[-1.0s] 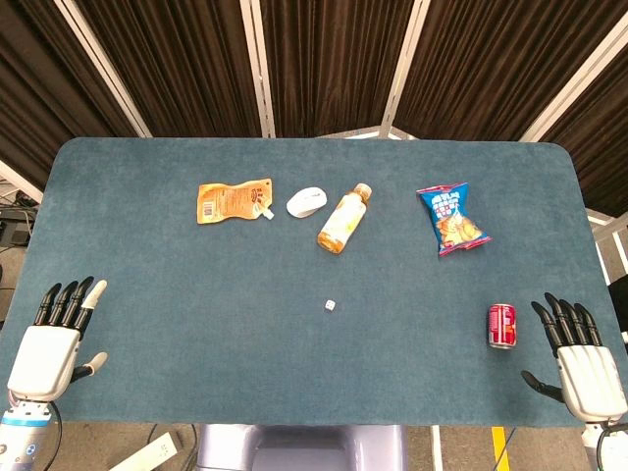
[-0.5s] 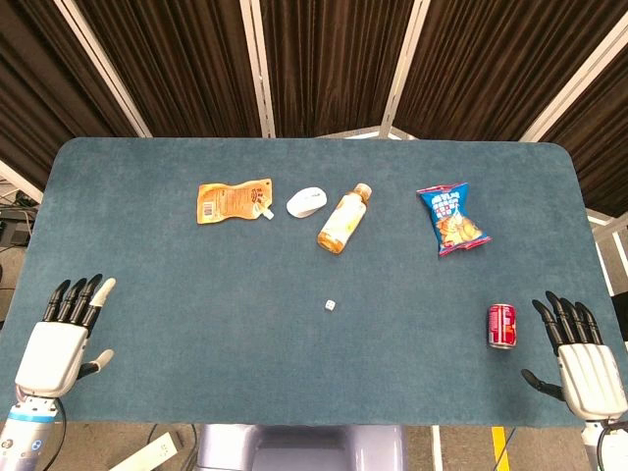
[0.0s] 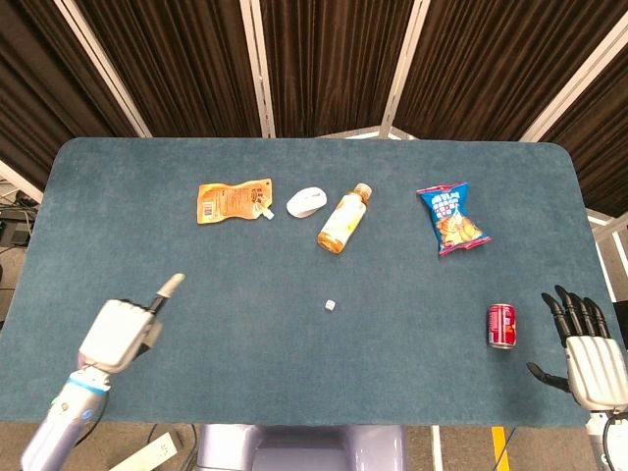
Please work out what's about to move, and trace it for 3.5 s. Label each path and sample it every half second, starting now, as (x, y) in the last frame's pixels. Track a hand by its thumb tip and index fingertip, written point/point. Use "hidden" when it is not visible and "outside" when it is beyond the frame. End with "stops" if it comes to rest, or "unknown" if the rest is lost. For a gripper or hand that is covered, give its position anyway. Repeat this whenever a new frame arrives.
left robot hand: (159, 325)/(182, 276) (234, 318)/(263, 282) (301, 327)/(327, 303) (308, 325)/(329, 302) (306, 330)/(330, 304) (297, 343)/(320, 319) (244, 342)/(267, 302) (175, 345)/(194, 286)
right robot hand: (528, 364)/(543, 293) (542, 356)/(563, 287) (553, 353)/(581, 284) (556, 351)/(584, 282) (556, 353)/(583, 283) (551, 355)/(578, 284) (547, 357)/(571, 287) (541, 360)/(561, 289)

